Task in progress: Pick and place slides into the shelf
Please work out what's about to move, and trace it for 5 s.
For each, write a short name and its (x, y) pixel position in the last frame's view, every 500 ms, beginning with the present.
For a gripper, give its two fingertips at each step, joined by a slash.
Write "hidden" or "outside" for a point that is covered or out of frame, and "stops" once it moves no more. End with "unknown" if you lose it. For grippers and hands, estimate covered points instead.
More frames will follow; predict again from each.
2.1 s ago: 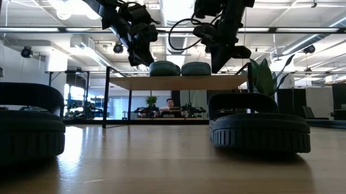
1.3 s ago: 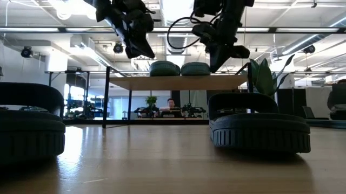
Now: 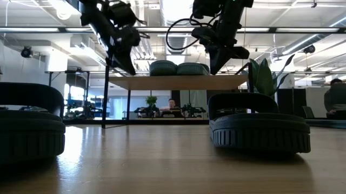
black slide sandal: (256, 126) (256, 126) (256, 126) (256, 126) (256, 126) (256, 126) (256, 126) (255, 125) (252, 124) (250, 124) (240, 122)
robot's left gripper: (134, 73)/(134, 73) (114, 60)/(114, 60) (104, 73)/(104, 73) (108, 66)/(108, 66) (105, 62)/(105, 62) (98, 55)/(98, 55) (79, 36)/(79, 36) (57, 42)/(57, 42) (57, 39)/(57, 39) (61, 55)/(61, 55) (63, 68)/(63, 68)
robot's right gripper: (213, 75)/(213, 75) (217, 75)/(217, 75) (217, 75)/(217, 75) (218, 75)/(218, 75) (220, 74)/(220, 74) (220, 62)/(220, 62) (245, 29)/(245, 29) (254, 45)/(254, 45) (289, 107)/(287, 104) (253, 105)/(252, 99) (232, 108)/(234, 103)

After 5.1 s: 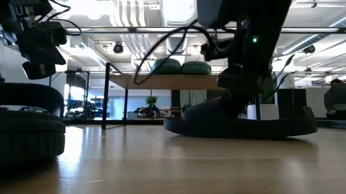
black slide sandal: (237, 122) (234, 122) (234, 122) (239, 121) (244, 120) (254, 120) (263, 120) (263, 120) (260, 120) (249, 120) (248, 120)
robot's right gripper: (236, 110)/(238, 107) (268, 100)/(268, 99) (234, 95)/(234, 95) (189, 132)/(190, 132) (206, 120)/(206, 120) (223, 111)/(223, 111) (213, 88)/(214, 88) (285, 103)/(286, 103) (324, 133)/(324, 133) (280, 122)/(280, 122) (336, 121)/(337, 121)

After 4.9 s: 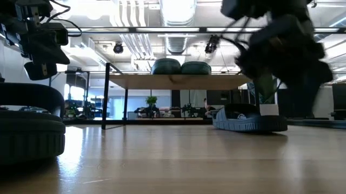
robot's left gripper: (67, 67)/(67, 67) (67, 67)/(67, 67) (67, 67)/(67, 67) outside (40, 7)/(40, 7) outside outside outside outside outside outside
robot's right gripper: (306, 116)/(306, 116) outside (278, 79)/(288, 90) (225, 54)/(237, 68) (225, 59)/(236, 72) (235, 72)/(245, 83) (243, 75)/(253, 85) (262, 87)/(267, 96) (292, 113)/(289, 116) (302, 124)/(295, 125) (306, 130)/(299, 129)

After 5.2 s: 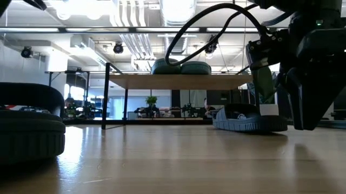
pink slide sandal: hidden hidden hidden hidden (44, 45) (79, 55) (95, 82) (112, 109) (113, 116) (111, 119) (111, 119)
robot's left gripper: outside outside outside outside (67, 19)/(67, 19) (121, 63)/(121, 63) (130, 92)/(130, 92) (128, 100)/(128, 102) (123, 107)/(121, 114) (127, 79)/(128, 82) (128, 32)/(126, 25)
robot's right gripper: (306, 129)/(299, 129) (306, 129)/(299, 129) (304, 129)/(299, 129) (303, 129)/(300, 129) (288, 116)/(290, 118) (262, 41)/(272, 53) (263, 41)/(273, 52) (263, 42)/(272, 52) (263, 42)/(272, 52) (278, 46)/(286, 57) outside

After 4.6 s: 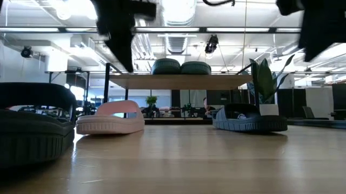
pink slide sandal: hidden hidden hidden hidden hidden (300, 43) (251, 70) (202, 97) (162, 119) (160, 120) (159, 120)
robot's left gripper: (130, 70)/(131, 72) (122, 33)/(119, 25) (107, 38)/(107, 29) (91, 53)/(92, 46) (53, 58)/(51, 52) outside outside outside outside outside outside
robot's right gripper: (298, 50)/(304, 61) outside outside outside outside (291, 31)/(291, 31) (183, 58)/(183, 58) (168, 97)/(169, 96) (159, 106)/(165, 100) (162, 67)/(169, 65) (217, 4)/(218, 10)

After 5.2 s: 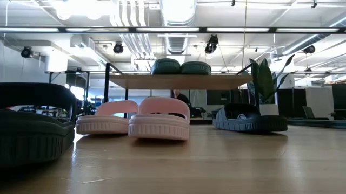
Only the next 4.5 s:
black slide sandal: (35, 125) (35, 125) (35, 125) (35, 124) (32, 105) (54, 86) (120, 88) (186, 89) (224, 93) (222, 100)
robot's left gripper: outside outside outside (7, 86)/(4, 98) (29, 106)/(28, 110) (40, 24)/(40, 24) (198, 14)/(198, 14) (206, 73)/(206, 73) (203, 99)/(204, 100) (201, 107)/(206, 110)
robot's right gripper: outside outside outside/(345, 0) outside/(345, 6) outside/(345, 7) outside/(341, 1) outside outside outside outside

